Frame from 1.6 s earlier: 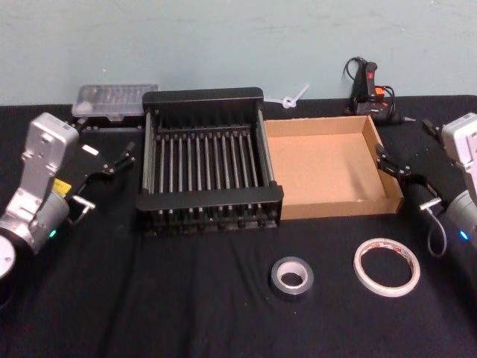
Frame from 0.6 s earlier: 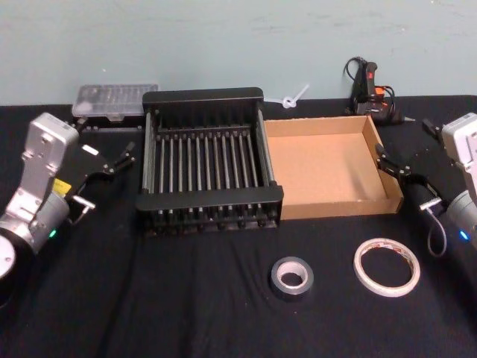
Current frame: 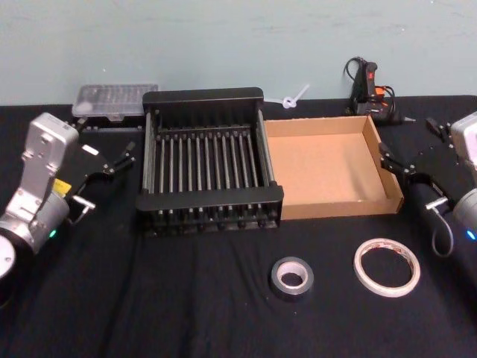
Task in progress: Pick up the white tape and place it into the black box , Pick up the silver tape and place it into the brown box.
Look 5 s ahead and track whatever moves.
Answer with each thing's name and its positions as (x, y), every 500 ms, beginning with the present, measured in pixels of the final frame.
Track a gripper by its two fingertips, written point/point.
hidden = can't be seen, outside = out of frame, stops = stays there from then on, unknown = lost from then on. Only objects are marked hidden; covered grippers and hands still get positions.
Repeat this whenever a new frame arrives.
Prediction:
robot's right gripper: (382, 143)/(426, 121) (399, 157)/(443, 136) (399, 200)/(439, 177) (386, 237)/(423, 215) (381, 253)/(416, 231) (380, 257)/(415, 235) (379, 257)/(415, 236) (379, 257)/(415, 236) (380, 256)/(415, 236) (385, 253)/(409, 239) (395, 248)/(402, 244)

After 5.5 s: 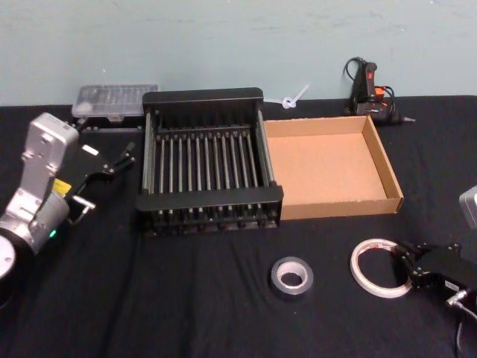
white tape roll: (383, 268) (378, 250) (354, 221) (325, 189) (294, 161) (261, 150) (248, 147) (249, 156) (249, 165) stops
robot's right gripper: (397, 248)/(401, 246) (396, 234)/(400, 232) (373, 187)/(377, 185) (343, 156)/(347, 154) (309, 140)/(313, 137) (274, 128)/(278, 125) (262, 122)/(266, 119) (261, 123)/(268, 118) (252, 129)/(273, 112) (247, 134)/(280, 107) (260, 133)/(294, 105)

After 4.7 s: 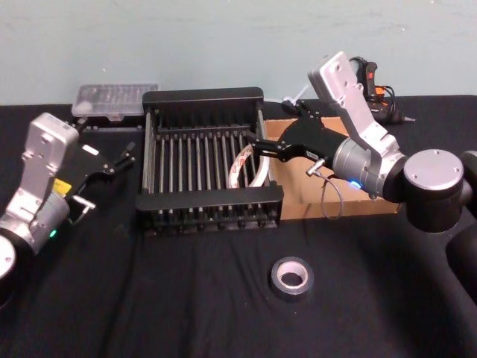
robot's right gripper: (248, 133)/(282, 106) (277, 137)/(311, 108) (306, 181)/(338, 147) (302, 229)/(331, 194) (296, 261)/(323, 225) (293, 269)/(319, 235) (288, 270)/(314, 235) (286, 269)/(312, 235) (286, 269)/(312, 236) (289, 265)/(308, 240) (296, 257)/(303, 247)

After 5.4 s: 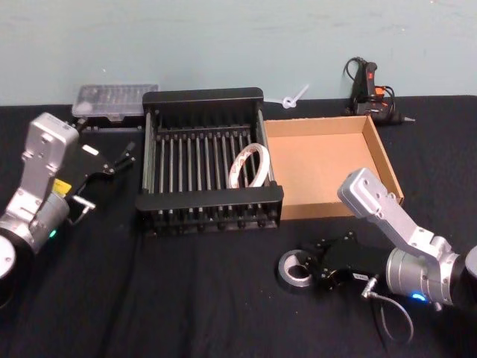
silver tape roll: (298, 271) (304, 237) (321, 180) (330, 163) (331, 168) (332, 180) stops
robot's right gripper: (298, 255)/(303, 249) (306, 218)/(311, 213) (328, 161)/(334, 157) (336, 148)/(342, 145) (335, 149)/(341, 146) (327, 153)/(346, 141) (319, 157)/(354, 137) (321, 152)/(357, 130) (332, 138)/(372, 114) (335, 152)/(375, 128) (336, 152)/(376, 129)

